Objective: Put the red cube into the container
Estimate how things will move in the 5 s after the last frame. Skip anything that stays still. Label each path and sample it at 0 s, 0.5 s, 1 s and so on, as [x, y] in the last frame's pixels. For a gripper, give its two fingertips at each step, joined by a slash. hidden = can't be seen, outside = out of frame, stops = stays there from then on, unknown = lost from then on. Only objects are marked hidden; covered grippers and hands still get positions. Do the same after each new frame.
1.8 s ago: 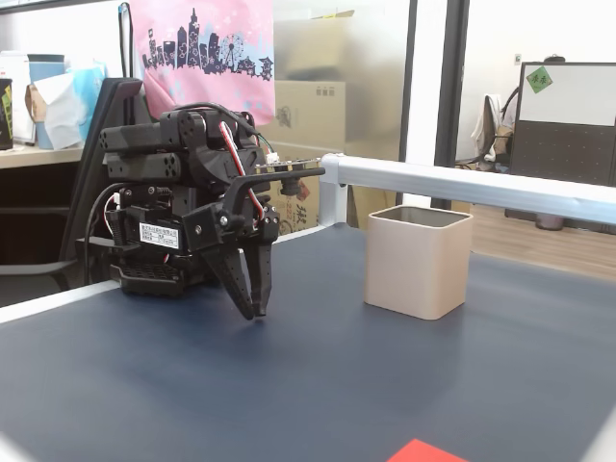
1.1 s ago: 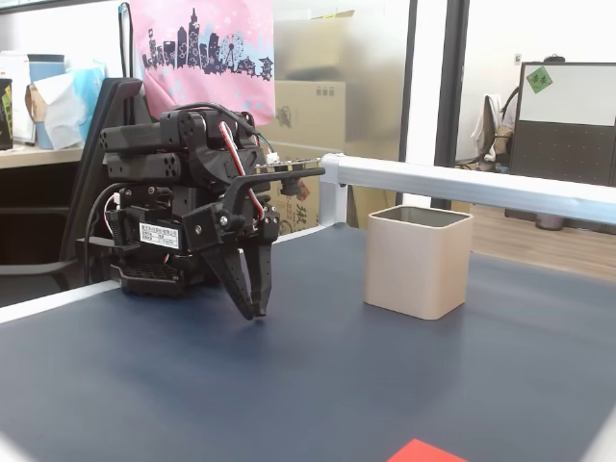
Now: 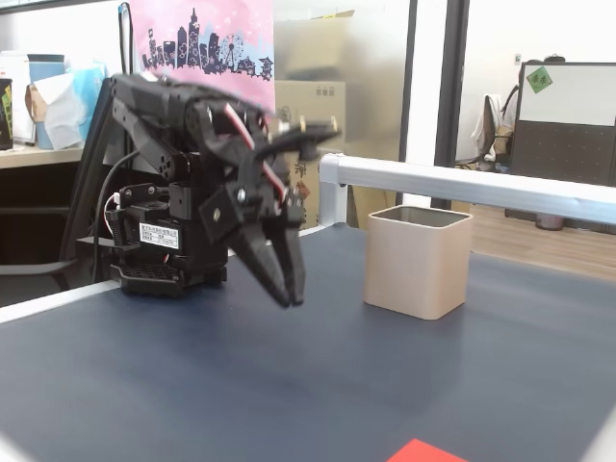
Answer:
red cube: [424, 458] [424, 458] [424, 458] [424, 458] [424, 458] [424, 458] [424, 458] [424, 458] [422, 456] [426, 389] [428, 251]
gripper: [288, 315]/[288, 315] [284, 306]/[285, 306] [284, 367]/[313, 358] [299, 450]/[375, 417] outside outside outside outside outside outside [450, 262]/[471, 253]

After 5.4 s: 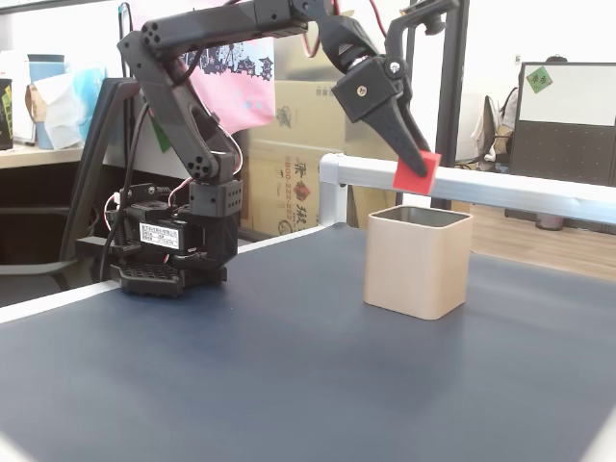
red cube: [417, 172] [407, 175] [410, 187] [415, 190] hidden hidden hidden hidden hidden hidden hidden
gripper: [431, 177]/[448, 167] [415, 176]/[430, 167] [425, 181]/[440, 171] [430, 188]/[445, 178] [437, 186]/[476, 158] [438, 189]/[492, 147] [450, 181]/[491, 146] [424, 195]/[424, 195] [313, 274]/[313, 273] [270, 314]/[270, 314] [247, 314]/[247, 314]

